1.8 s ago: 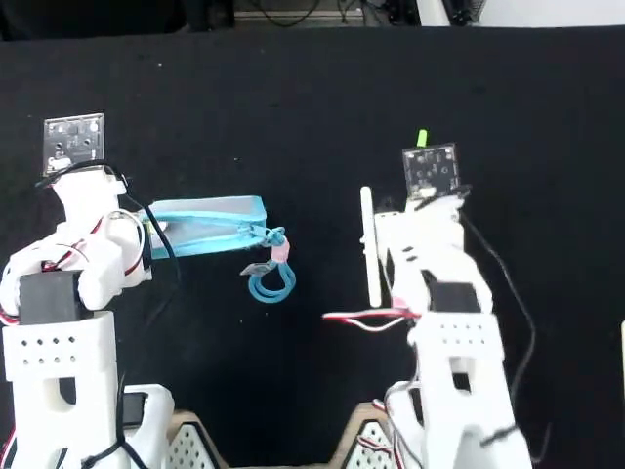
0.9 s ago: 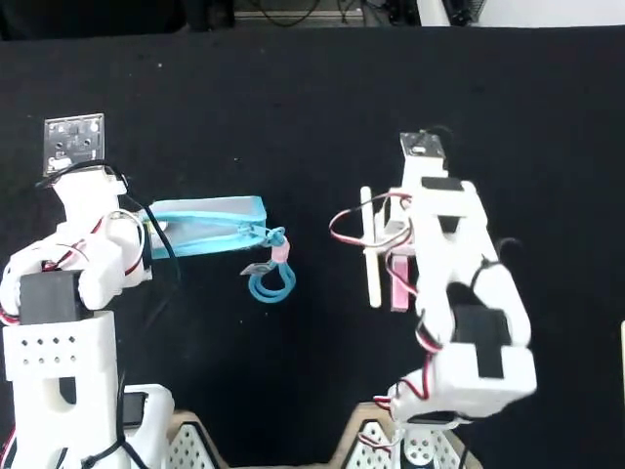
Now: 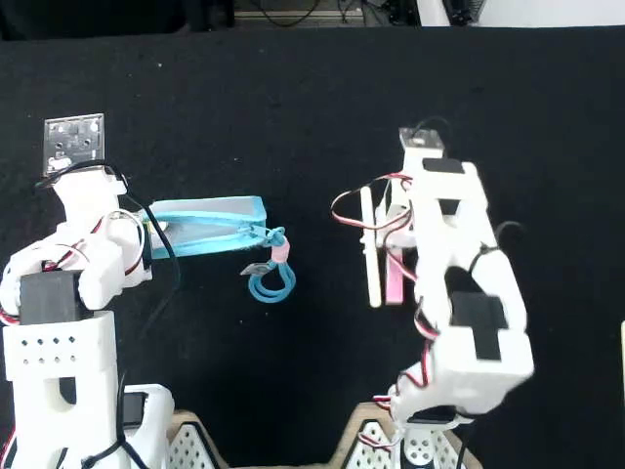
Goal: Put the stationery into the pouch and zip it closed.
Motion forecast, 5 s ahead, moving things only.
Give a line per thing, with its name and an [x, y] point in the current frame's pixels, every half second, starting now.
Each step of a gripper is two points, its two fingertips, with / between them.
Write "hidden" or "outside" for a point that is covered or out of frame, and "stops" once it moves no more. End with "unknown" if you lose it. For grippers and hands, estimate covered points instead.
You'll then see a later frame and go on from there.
pink and white rectangular eraser: [396, 253] [396, 252] [394, 252] [370, 232] [278, 200] [214, 194] [216, 215] [218, 235] [220, 255] [223, 270] hidden
right gripper: [386, 227]/[410, 225] [383, 234]/[415, 232] [383, 225]/[402, 223] [357, 203]/[378, 199] [251, 190]/[276, 171] [187, 181]/[210, 164] [192, 208]/[212, 189] [196, 235]/[214, 214] [202, 261]/[218, 238] [209, 276]/[226, 252] [196, 265]/[212, 244]

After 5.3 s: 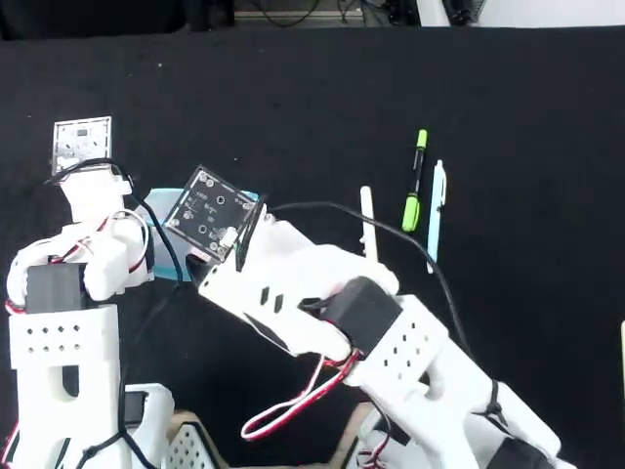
white pen: [370, 246] [370, 246] [370, 246] [370, 246] [370, 246] [370, 246] [371, 257] [373, 268] [374, 279] [380, 312] [384, 321]
right gripper: [187, 258]/[203, 238] [195, 276]/[219, 244] [338, 176]/[376, 160] [344, 186]/[381, 175] [351, 197]/[385, 189] [357, 207]/[390, 203] [357, 212]/[384, 208] [357, 218]/[379, 214] [356, 223]/[374, 219] [355, 256]/[377, 249] [359, 268]/[379, 261]

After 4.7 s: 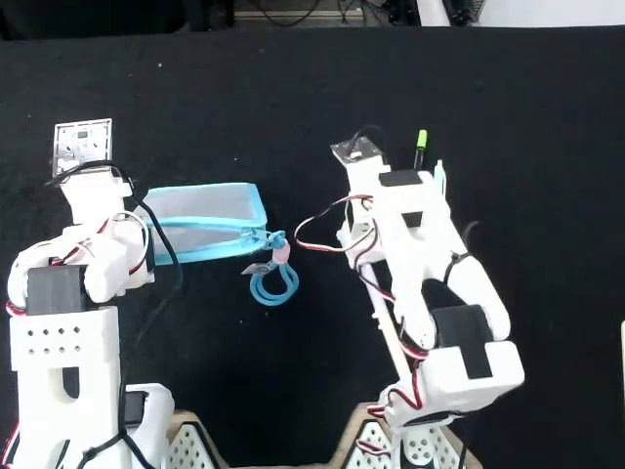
white pen: [385, 321] [384, 320] [387, 285] [372, 239] [277, 229] [228, 217] [215, 221] [206, 231] [201, 232] [190, 233] [190, 233]
right gripper: [357, 264]/[383, 256] [359, 271]/[376, 265] [366, 227]/[385, 222] [374, 188]/[398, 182] [285, 197]/[303, 180] [222, 203]/[238, 186] [205, 223]/[222, 200] [196, 248]/[215, 217] [283, 189]/[308, 164] [394, 151]/[429, 144] [387, 178]/[417, 172]

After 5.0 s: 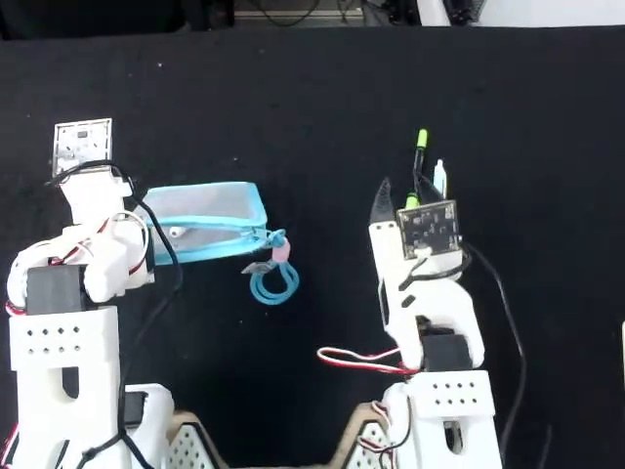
green and black highlighter: [416, 181] [416, 181] [416, 181] [416, 181] [416, 181] [415, 180] [411, 186] [379, 223] [364, 260] [364, 270] [364, 270]
right gripper: [387, 178]/[417, 172] [390, 181]/[419, 177] [394, 179]/[423, 177] [398, 173]/[428, 173] [402, 168]/[431, 169] [405, 166]/[428, 167] [405, 169]/[422, 172] [370, 204]/[387, 202] [355, 229]/[379, 222] [352, 215]/[380, 207] [350, 217]/[376, 211]

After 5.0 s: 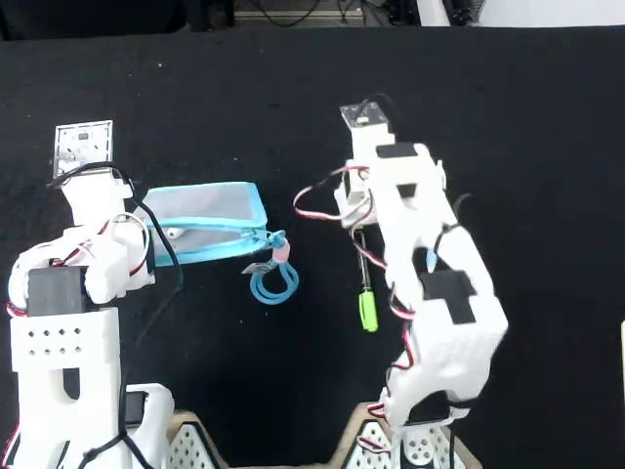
green and black highlighter: [364, 270] [366, 269] [372, 258] [374, 246] [373, 232] [372, 218] [357, 196] [333, 199] [338, 177] [353, 167] [358, 163]
right gripper: [350, 217]/[376, 211] [358, 214]/[375, 210] [359, 199]/[376, 195] [363, 189]/[380, 185] [368, 181]/[386, 178] [374, 174]/[391, 170] [364, 167]/[381, 162] [342, 179]/[358, 171] [353, 168]/[370, 161] [376, 172]/[395, 163] [385, 173]/[404, 163]

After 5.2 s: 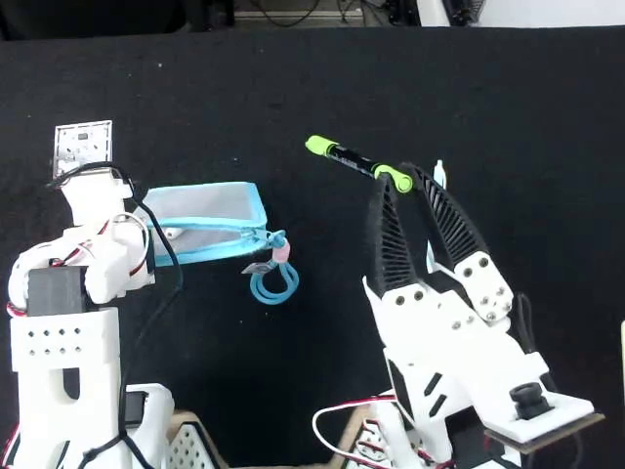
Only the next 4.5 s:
green and black highlighter: [358, 163] [358, 163] [358, 163] [358, 166] [357, 173] [357, 179] [338, 196] [314, 215] [297, 230] [271, 246]
right gripper: [385, 173]/[404, 163] [385, 173]/[404, 163] [385, 173]/[404, 163] [380, 173]/[400, 163] [368, 173]/[388, 164] [356, 174]/[376, 165] [339, 198]/[359, 186] [321, 227]/[341, 211] [308, 248]/[327, 230] [278, 262]/[295, 244]

